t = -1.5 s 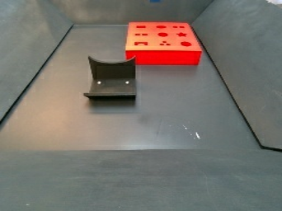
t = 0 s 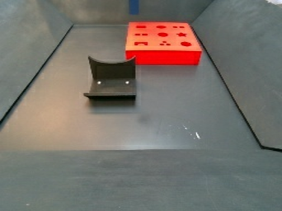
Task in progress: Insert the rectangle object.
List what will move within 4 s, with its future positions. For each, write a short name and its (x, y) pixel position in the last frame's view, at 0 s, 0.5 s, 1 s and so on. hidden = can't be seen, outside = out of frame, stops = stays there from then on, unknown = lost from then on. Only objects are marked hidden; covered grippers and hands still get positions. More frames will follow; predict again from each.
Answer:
blue rectangular peg: (134, 7) (136, 10) (138, 12) (139, 14) (139, 14) stops

